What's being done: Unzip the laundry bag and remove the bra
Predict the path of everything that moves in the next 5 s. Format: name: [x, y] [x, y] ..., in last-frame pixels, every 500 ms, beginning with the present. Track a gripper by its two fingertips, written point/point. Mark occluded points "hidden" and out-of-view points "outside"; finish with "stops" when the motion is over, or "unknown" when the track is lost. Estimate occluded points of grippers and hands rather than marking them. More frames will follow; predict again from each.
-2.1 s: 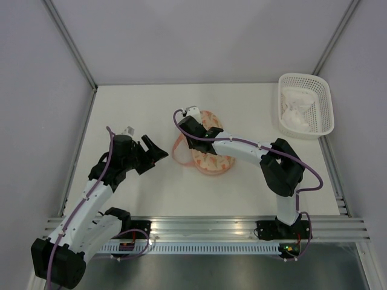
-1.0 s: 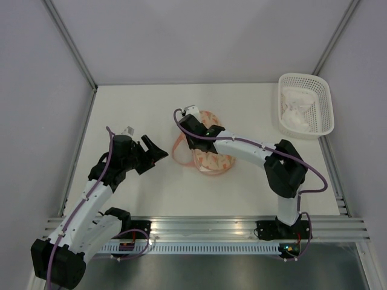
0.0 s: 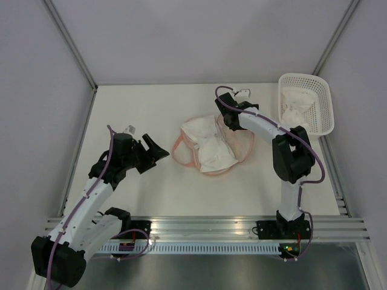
white bra: [208, 145] [208, 145] [208, 145] [209, 145] [207, 147] [205, 149] [216, 141] [246, 122] [291, 102] [297, 106] [295, 105]
robot's right gripper: [242, 126]/[258, 126] [224, 122]/[244, 121] [209, 136]/[225, 134] [210, 138]/[221, 140] [210, 138]/[213, 139] [210, 142]/[210, 142] [213, 124]/[213, 124] [245, 97]/[245, 97] [308, 80]/[308, 80] [308, 92]/[308, 92] [295, 82]/[295, 82]

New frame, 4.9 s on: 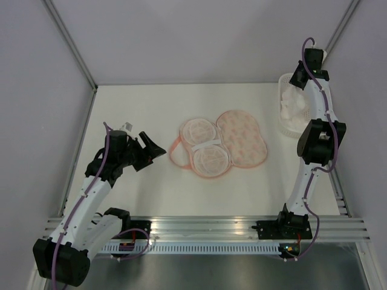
white bra: [295, 104] [296, 110] [301, 113] [304, 110] [304, 109] stops
robot's left gripper: [153, 161]/[165, 151] [152, 160]/[164, 151] [155, 160]/[168, 150] [157, 152]/[168, 147] [157, 149]/[167, 149] [158, 145]/[167, 146] [158, 143]/[167, 145] [158, 144]/[166, 147] [157, 145]/[166, 148] [156, 145]/[165, 149] [155, 148]/[164, 152]
robot's right gripper: [296, 83]/[296, 83] [294, 94]/[309, 103] [319, 66]/[338, 81] [249, 109]/[268, 113] [239, 132]/[256, 130] [239, 136]/[257, 134] [240, 136]/[257, 133] [243, 129]/[263, 132] [257, 124]/[272, 132] [248, 128]/[262, 136] [249, 138]/[249, 138]

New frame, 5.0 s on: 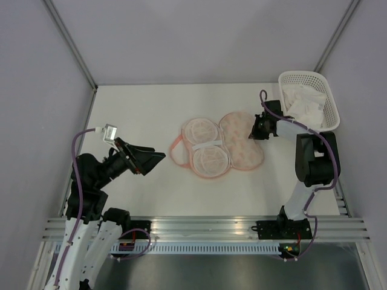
pink patterned mesh laundry bag: [220, 145] [223, 146] [223, 146] [222, 146] [222, 145] [220, 144] [214, 140] [210, 144] [206, 152] stops
robot's left gripper: [154, 148]/[164, 152] [154, 148]/[164, 153] [155, 150]/[164, 154] [153, 152]/[163, 157] [153, 152]/[163, 156] [153, 152]/[163, 156] [152, 152]/[162, 157] [150, 155]/[161, 159] [150, 154]/[160, 158] [148, 154]/[159, 157] [150, 154]/[162, 153]
robot's right gripper: [250, 137]/[250, 137] [254, 135]/[264, 138] [271, 147]/[279, 150] [270, 155]/[273, 157] [267, 157]/[267, 157] [267, 153]/[267, 153] [238, 124]/[238, 124] [208, 152]/[208, 152] [196, 170]/[199, 169] [190, 154]/[203, 146] [227, 143]/[246, 136]

